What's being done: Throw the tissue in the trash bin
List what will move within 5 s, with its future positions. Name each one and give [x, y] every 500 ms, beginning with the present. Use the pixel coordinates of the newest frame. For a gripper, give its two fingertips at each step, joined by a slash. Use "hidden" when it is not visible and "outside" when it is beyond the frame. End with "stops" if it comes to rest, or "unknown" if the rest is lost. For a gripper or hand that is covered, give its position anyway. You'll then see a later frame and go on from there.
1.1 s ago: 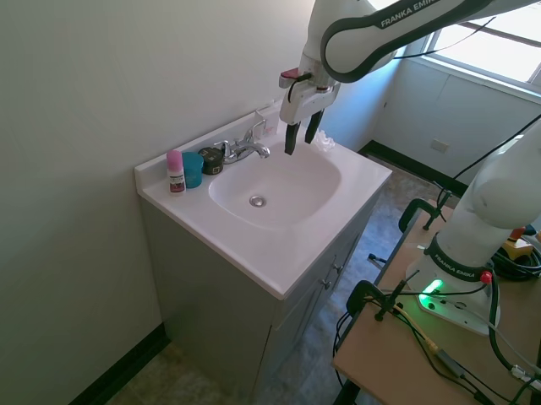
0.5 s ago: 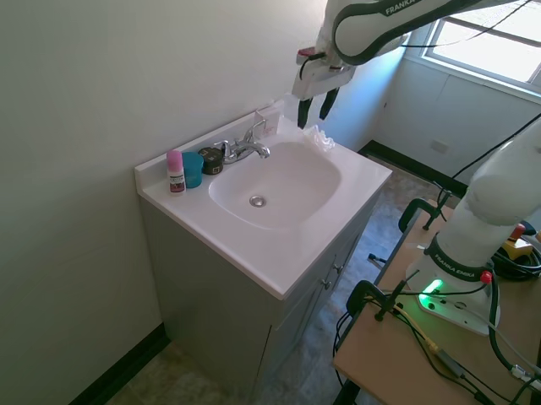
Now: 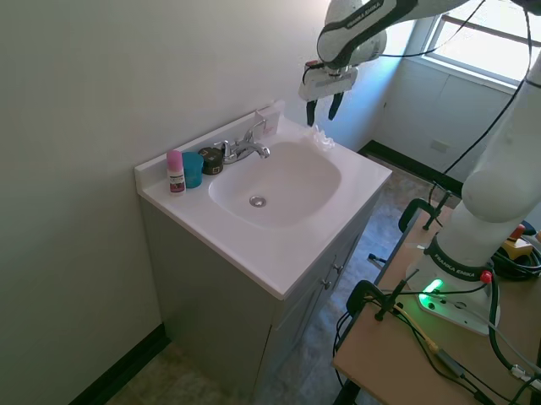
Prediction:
crumpled white tissue: [320, 139] [320, 139] [319, 139] [318, 138] [317, 138] [315, 136] [318, 129] [323, 121] [327, 115] hidden hidden
robot gripper with black fingers: [310, 126]/[330, 120] [306, 133]/[326, 127] [304, 138]/[323, 132] [301, 143]/[320, 136] [301, 143]/[312, 137] [302, 137]/[309, 134] [308, 128]/[313, 127] [316, 118]/[320, 118] [321, 112]/[325, 112] [320, 116]/[327, 116] [320, 120]/[329, 120]

